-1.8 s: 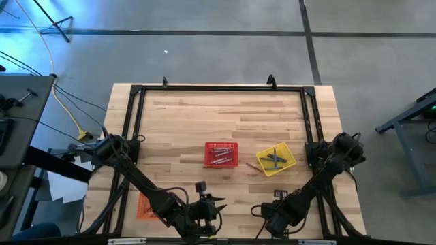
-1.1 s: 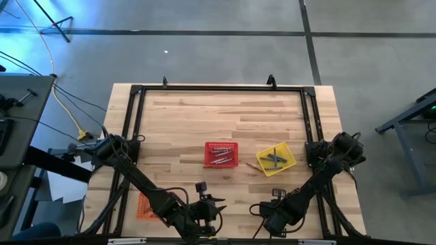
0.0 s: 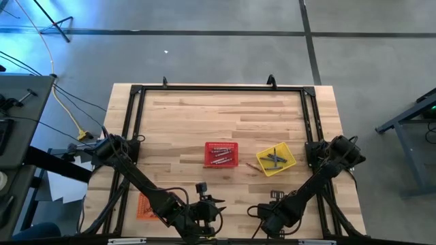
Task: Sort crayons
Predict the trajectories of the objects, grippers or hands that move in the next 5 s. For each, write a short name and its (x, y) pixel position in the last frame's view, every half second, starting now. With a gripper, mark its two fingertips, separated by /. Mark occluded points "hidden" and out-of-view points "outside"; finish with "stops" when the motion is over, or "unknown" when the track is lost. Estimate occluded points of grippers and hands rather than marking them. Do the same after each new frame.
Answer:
red crayon: hidden hidden hidden hidden (264, 200) (262, 195) (261, 193) (262, 192) (262, 192) (257, 188) (253, 177)
robot's left gripper: (225, 202)/(226, 207) (225, 202)/(226, 207) (225, 202)/(226, 207) (225, 204)/(226, 209) (224, 196)/(225, 200) (240, 187)/(241, 191) (245, 189)/(246, 194) (246, 183)/(247, 187) (246, 181)/(247, 186) (248, 185)/(249, 190) (252, 189)/(252, 194)
robot's right gripper: (273, 220)/(273, 213) (272, 215)/(273, 215) (273, 216)/(273, 216) (265, 210)/(265, 210) (264, 199)/(264, 199) (259, 192)/(259, 191) (259, 190)/(259, 190) (260, 190)/(261, 190) (260, 190)/(261, 190) (257, 186)/(257, 186) (254, 185)/(254, 184)

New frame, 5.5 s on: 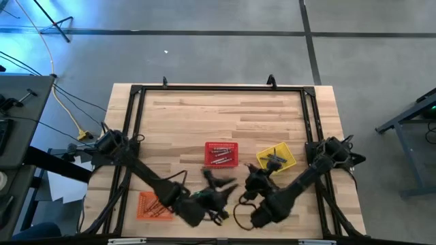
red crayon: (249, 166) hidden hidden hidden hidden (221, 154) stops
robot's left gripper: (239, 181)/(240, 185) (202, 187)/(205, 191) (196, 195)/(199, 200) stops
robot's right gripper: (250, 165)/(251, 165) (237, 151)/(237, 151) (216, 146)/(216, 146) (216, 155)/(216, 154) (223, 156)/(224, 151) (256, 186)/(257, 182) (271, 213)/(273, 209) (284, 218)/(286, 214) (286, 210)/(288, 206) (284, 207)/(286, 203) (280, 196)/(281, 192)

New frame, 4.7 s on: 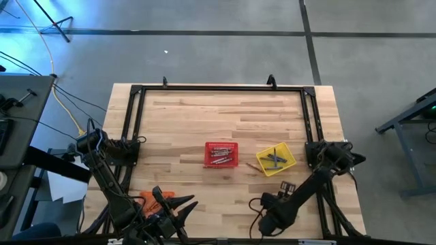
robot's right gripper: (283, 204)/(284, 199) (279, 191)/(280, 187) (277, 201)/(279, 197) (281, 210)/(283, 206) (283, 211)/(285, 207) (284, 210)/(286, 207) (284, 208)/(286, 205) (285, 207)/(285, 207) (280, 205)/(280, 205) (252, 177)/(252, 177) (225, 153)/(225, 153)

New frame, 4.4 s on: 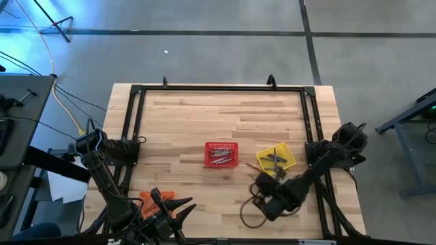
red crayon with pale wrapper: hidden hidden (225, 145) (224, 145) (220, 154) (217, 160) stops
robot's right gripper: (258, 184)/(258, 184) (227, 158)/(227, 158) (223, 147)/(223, 147) (222, 148)/(222, 148) (221, 151)/(222, 149) (219, 170)/(221, 167) (249, 215)/(250, 212) (273, 210)/(275, 207) (280, 210)/(282, 207) (278, 211)/(280, 207) (278, 208)/(278, 207)

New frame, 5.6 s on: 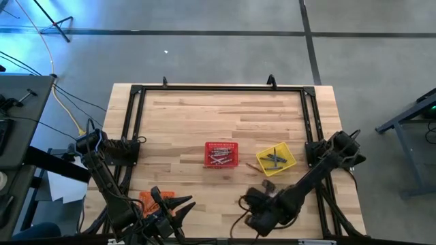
orange crayon: hidden (223, 193) (221, 197) (219, 201) (219, 201) (219, 201) (219, 201) (214, 199) (200, 197) hidden hidden
robot's left gripper: (192, 197)/(195, 202) (188, 203)/(191, 208) (201, 194)/(203, 199) (214, 191)/(217, 200) (215, 194)/(218, 204) (215, 196)/(218, 206) (224, 190)/(226, 200) (223, 197)/(223, 197) (195, 198)/(195, 199) (158, 205)/(159, 206) (159, 202)/(162, 205)
robot's right gripper: (249, 201)/(249, 201) (222, 191)/(222, 191) (215, 199)/(215, 199) (216, 199)/(216, 199) (218, 199)/(218, 199) (217, 197)/(217, 197) (217, 198)/(217, 198) (217, 200)/(218, 197) (237, 218)/(237, 210) (240, 216)/(241, 209) (239, 216)/(240, 209)

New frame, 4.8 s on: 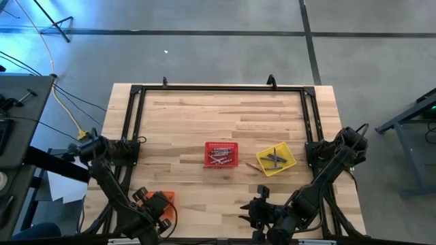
robot's left gripper: (159, 204)/(160, 205) (158, 201)/(161, 206) (182, 203)/(184, 209) (195, 211)/(197, 218) (196, 210)/(197, 217) (196, 210)/(197, 217) (197, 208)/(198, 215) (197, 208)/(198, 215) (197, 208)/(198, 215) (197, 208)/(198, 215) (194, 214)/(195, 221)
robot's right gripper: (239, 216)/(240, 209) (242, 211)/(243, 205) (253, 187)/(256, 182) (253, 172)/(256, 168) (250, 167)/(253, 163) (251, 170)/(253, 166) (250, 167)/(252, 162) (250, 168)/(252, 164) (250, 168)/(251, 167) (249, 169)/(249, 169) (242, 178)/(242, 178)

